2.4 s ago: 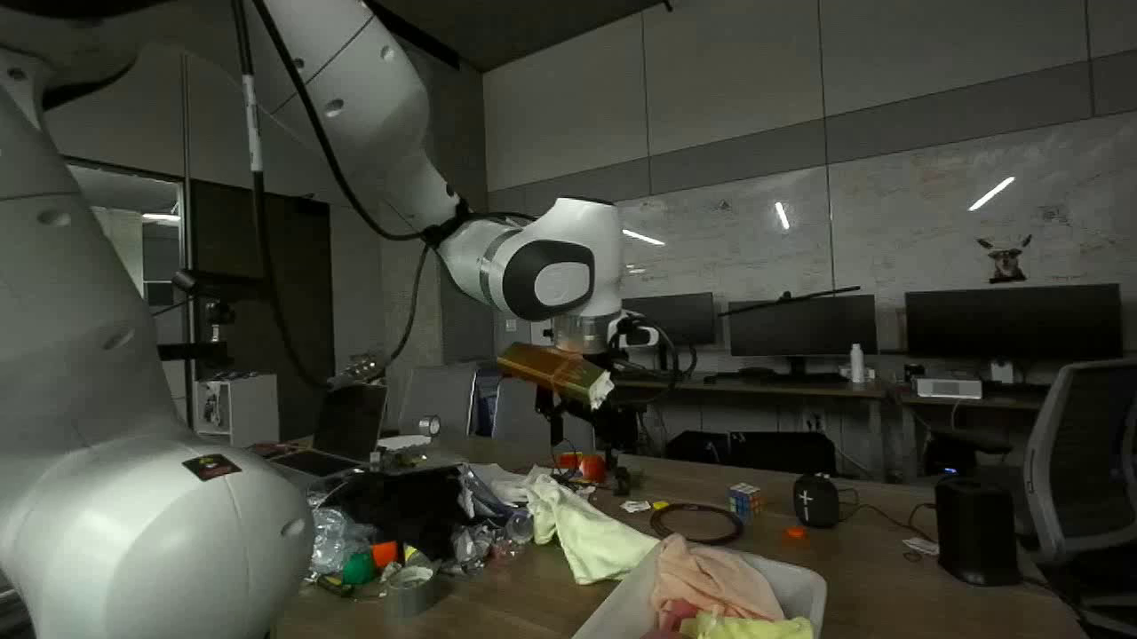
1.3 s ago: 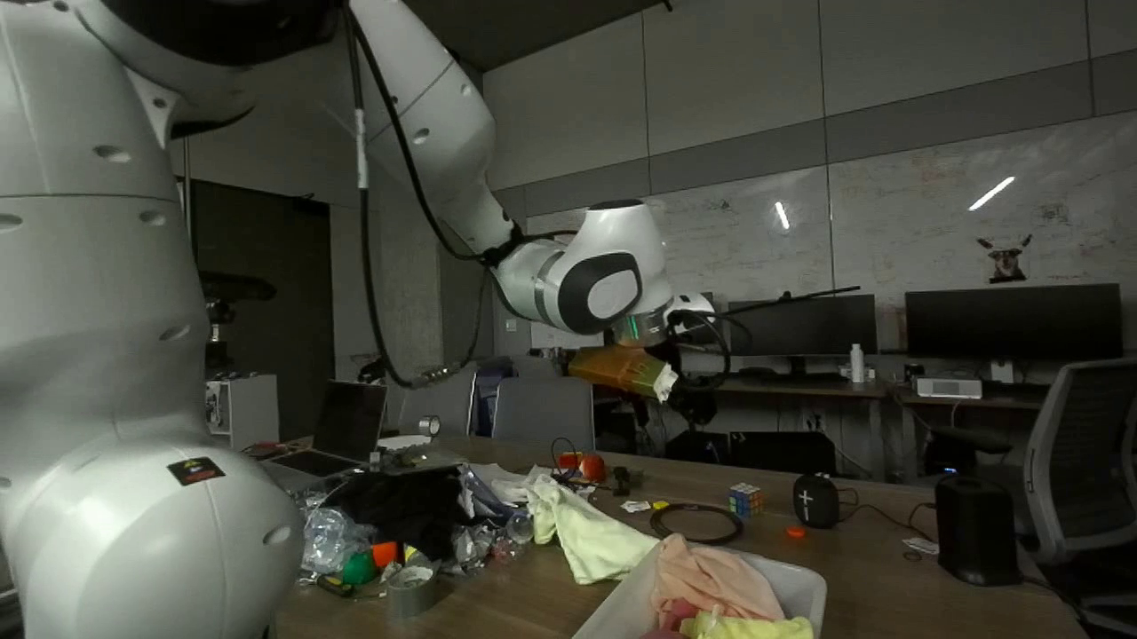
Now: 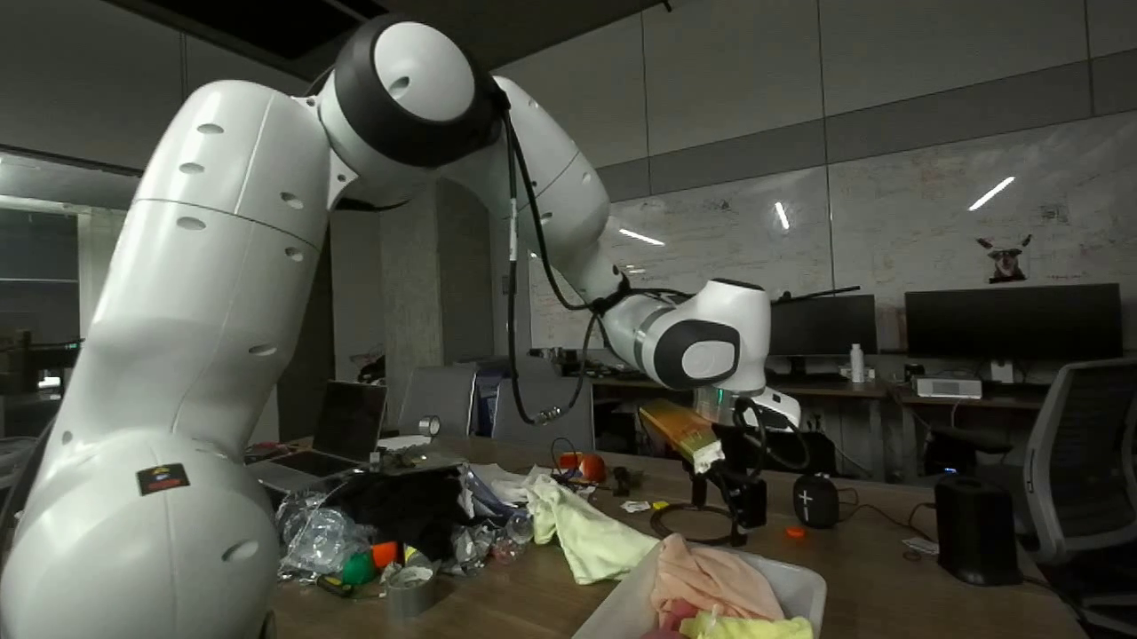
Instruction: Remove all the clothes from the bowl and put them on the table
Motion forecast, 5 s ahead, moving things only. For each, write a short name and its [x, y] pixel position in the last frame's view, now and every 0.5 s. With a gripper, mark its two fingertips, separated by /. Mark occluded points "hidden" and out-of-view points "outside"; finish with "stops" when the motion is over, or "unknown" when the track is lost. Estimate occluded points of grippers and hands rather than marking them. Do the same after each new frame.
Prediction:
yellow cloth: [746, 637] [746, 637] [746, 637] [746, 637] [746, 637] [746, 637] [746, 637] [746, 637] [751, 621] [752, 585] [729, 521]
gripper: [738, 543]/[699, 507] [734, 589]/[704, 547] [746, 610]/[722, 566] [747, 627]/[727, 584] outside/[737, 609] outside/[751, 621] outside/[747, 629] outside [759, 627]/[756, 622] [765, 550]/[762, 546] [758, 463]/[755, 460]

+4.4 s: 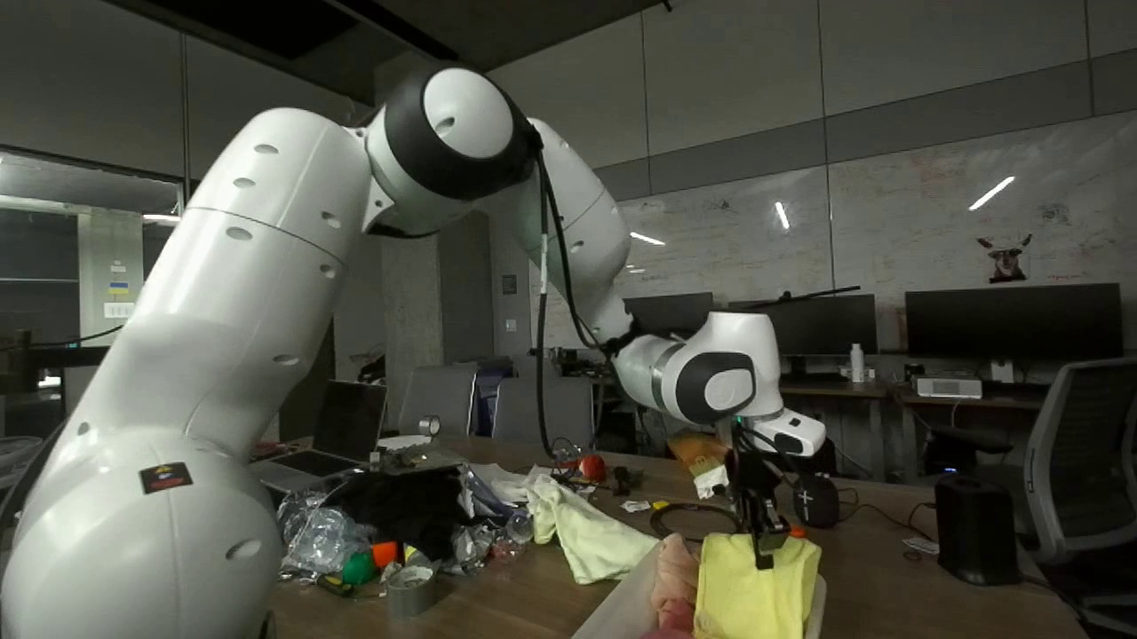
yellow cloth: [757, 598] [734, 533] [703, 478] [622, 486] [551, 497] [551, 537] [551, 577] [551, 598] stops
gripper: [764, 567]/[761, 563] [764, 477]/[760, 473] [700, 443]/[697, 440] [597, 447]/[593, 446] [549, 463]/[538, 461] [565, 469]/[527, 465] [642, 467]/[594, 459] [719, 517]/[664, 505] [720, 587]/[660, 569] [718, 615]/[660, 591] outside/[681, 618]

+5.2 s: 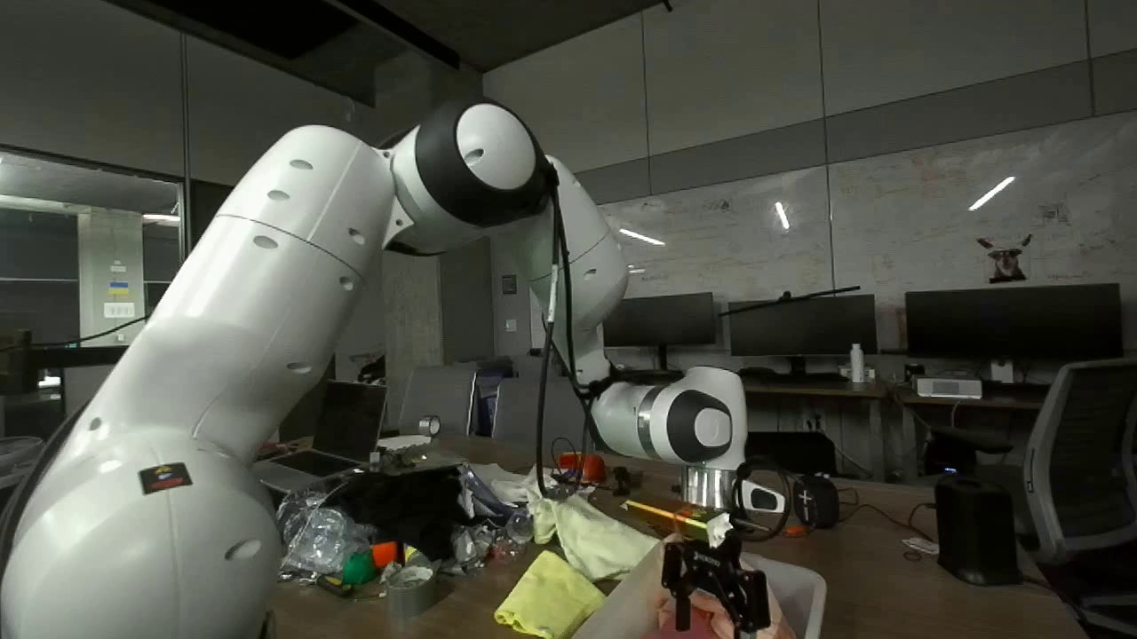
pink cloth: [693, 637] [693, 637] [693, 637] [698, 637] [706, 636] [724, 607] [722, 554] [666, 535] [610, 516] [548, 533] [515, 562]
gripper: outside/[685, 631] outside outside outside outside [739, 568]/[734, 564] [732, 468]/[726, 465] [703, 409]/[697, 407] [614, 427]/[609, 426] [535, 455]/[529, 455] [486, 467]/[480, 468]

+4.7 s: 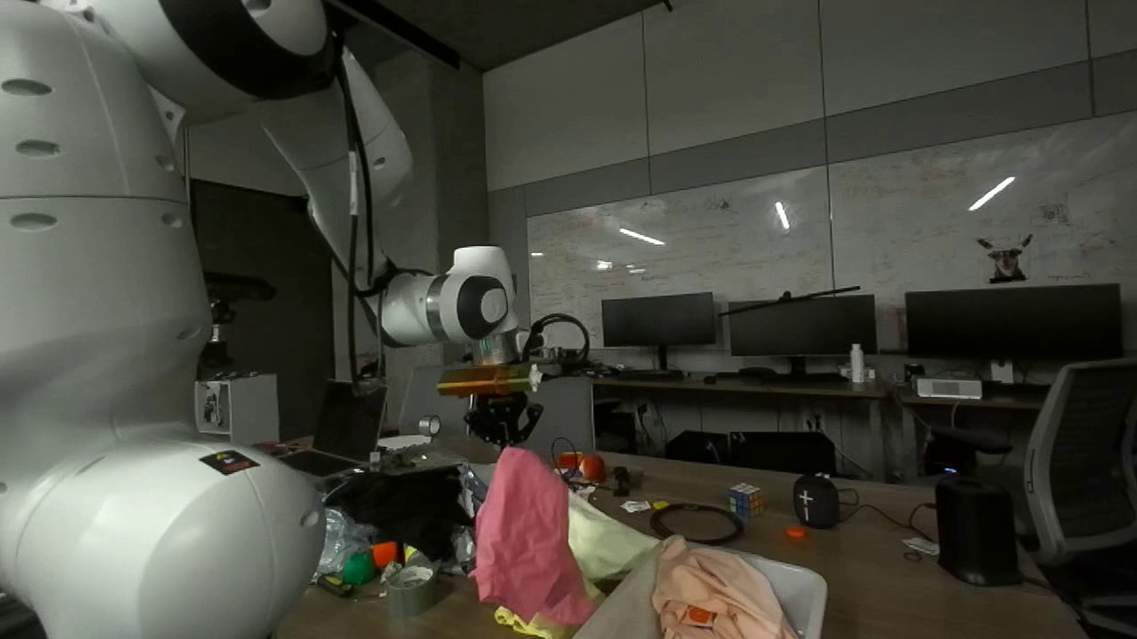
pink cloth: [528, 541] [509, 573] [491, 605] stops
gripper: [515, 461]/[509, 461] [487, 469]/[476, 470] [540, 466]/[500, 470] [647, 456]/[594, 457] [698, 455]/[644, 454] [717, 499]/[663, 489] [740, 555]/[686, 536] [730, 585]/[679, 557] [721, 597]/[674, 566] [723, 625]/[677, 591] [725, 634]/[679, 600]

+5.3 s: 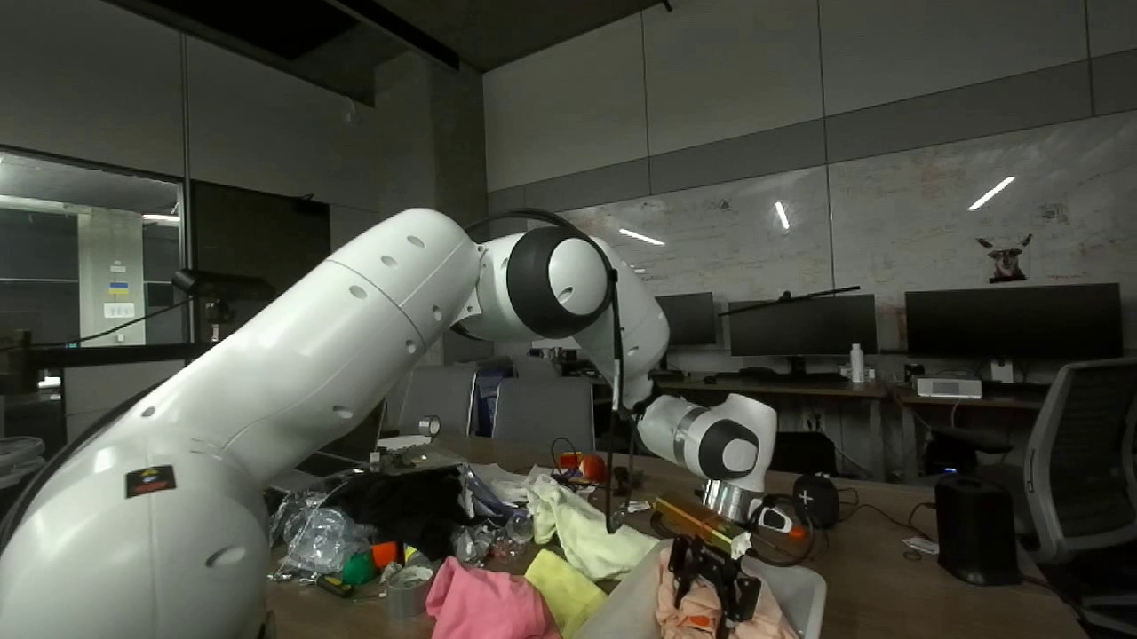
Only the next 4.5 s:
peach cloth: [719, 605] [719, 607] [716, 573] [712, 537] [700, 503] [633, 484] [577, 513] [540, 568] stops
gripper: outside/[681, 609] [710, 630]/[696, 619] [724, 595]/[719, 591] [728, 515]/[722, 512] [685, 446]/[679, 445] [625, 417]/[619, 416] [551, 436]/[546, 436] [554, 438]/[524, 440] [618, 454]/[567, 450] [659, 446]/[606, 431]

